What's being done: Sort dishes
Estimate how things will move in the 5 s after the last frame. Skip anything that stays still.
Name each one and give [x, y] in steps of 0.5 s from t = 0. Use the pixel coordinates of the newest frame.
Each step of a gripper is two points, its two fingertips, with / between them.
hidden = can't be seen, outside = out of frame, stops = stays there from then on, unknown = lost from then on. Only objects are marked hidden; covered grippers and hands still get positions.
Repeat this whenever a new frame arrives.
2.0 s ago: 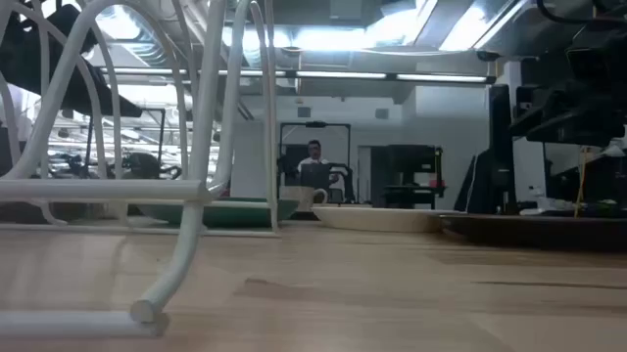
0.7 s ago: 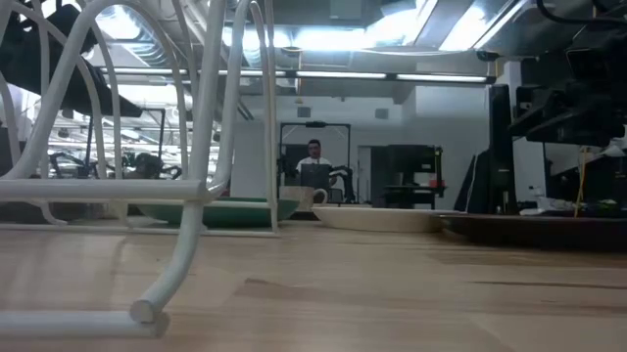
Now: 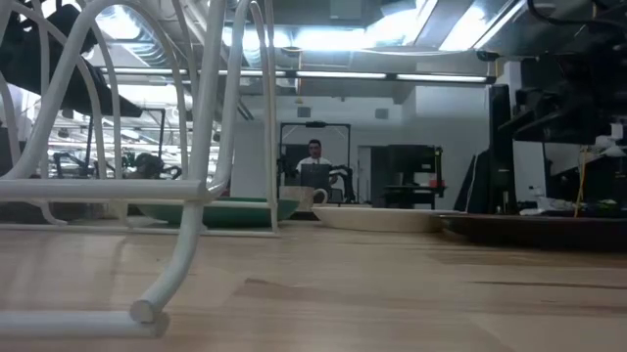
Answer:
dark red floral plate: [545, 231] [545, 231] [545, 231] [545, 231] [545, 231] [545, 231] [545, 231] [542, 230] [538, 229] [537, 229] [530, 225]
left gripper: [142, 113]/[125, 113] [142, 113]/[125, 113] [142, 113]/[125, 113] [142, 113]/[121, 114] [142, 113]/[96, 119] [142, 113]/[86, 121] stops
right gripper: [514, 136]/[498, 130] [501, 91]/[490, 88] [482, 64]/[477, 62] [471, 100]/[477, 96] [488, 133]/[480, 119] [514, 155]/[481, 129] [568, 168]/[509, 130] [623, 200]/[552, 150] [618, 226]/[551, 164] [611, 237]/[548, 176] [589, 244]/[564, 212]

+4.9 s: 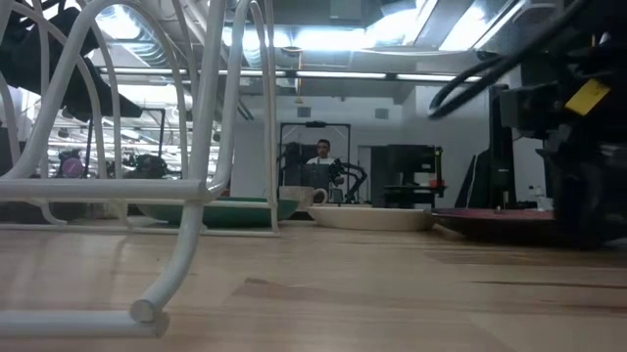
dark red floral plate: [530, 225] [530, 224] [519, 217] [508, 183] [492, 153] [471, 114] [437, 46] [374, 17] [325, 0] [303, 0] [282, 11]
left gripper: [142, 113]/[86, 121] [142, 113]/[86, 121] [142, 113]/[86, 121] [142, 113]/[86, 121] [144, 108]/[87, 118] [151, 88]/[92, 105] [151, 88]/[92, 105] [151, 88]/[92, 105] [153, 56]/[100, 85] [153, 4]/[114, 49] [145, 0]/[117, 34]
right gripper: [590, 244]/[562, 210] [588, 242]/[572, 220] [554, 223]/[544, 205] [537, 143]/[524, 135] [518, 95]/[507, 86] [498, 49]/[489, 41] [475, 0]/[467, 0] outside outside outside outside

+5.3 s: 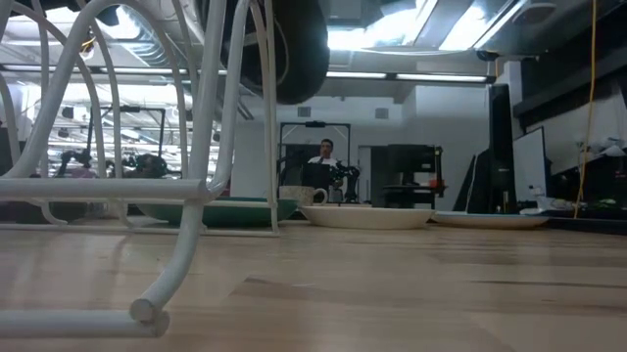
dark red floral plate: [265, 26] [249, 42] [233, 45] [225, 40] [227, 32] [229, 23] [229, 13] [220, 0] hidden hidden hidden

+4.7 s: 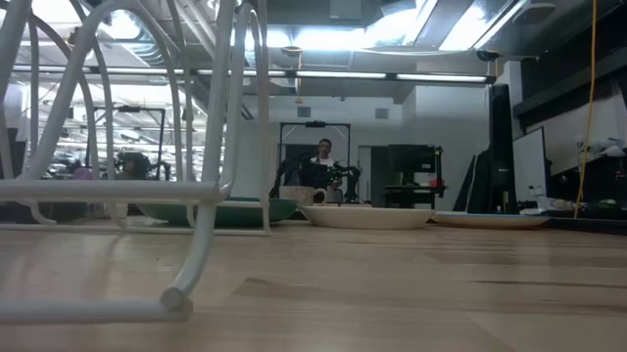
dark red floral plate: hidden hidden [78, 0] [64, 10] [47, 103] [60, 110] [66, 113] [62, 113] [58, 113] stops

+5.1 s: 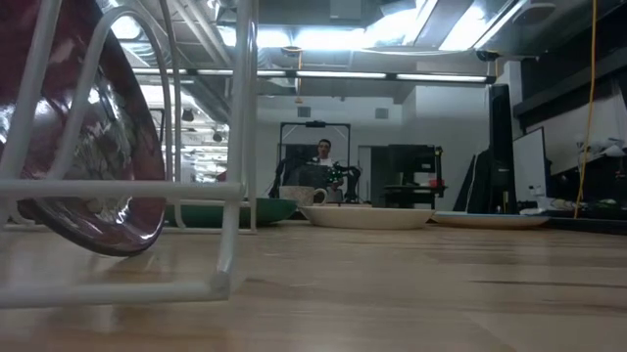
right gripper: outside outside outside [390, 67]/[364, 27] [498, 168]/[486, 154] [486, 195]/[479, 180] [476, 217]/[474, 200] [476, 221]/[474, 202] [487, 229]/[484, 208] [497, 232]/[493, 213] [494, 230]/[491, 216]

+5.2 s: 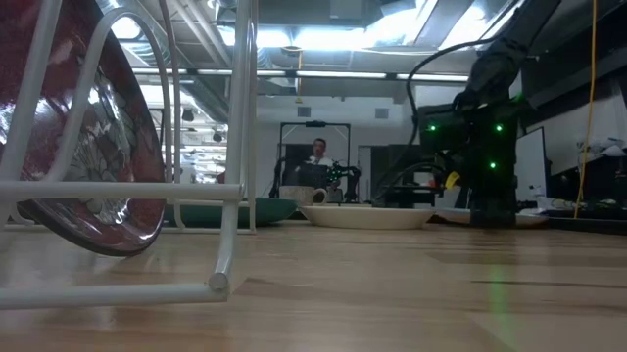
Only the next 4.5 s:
white plate: [489, 218] [488, 211] [505, 209] [527, 204] [499, 174] [456, 151] [421, 136] [399, 119] [381, 101] [362, 83]
right gripper: [493, 229]/[491, 217] [491, 211]/[491, 203] [510, 208]/[510, 199] [529, 198]/[528, 187] [500, 142]/[502, 132] [458, 98]/[462, 89] [425, 66]/[430, 58] outside outside outside

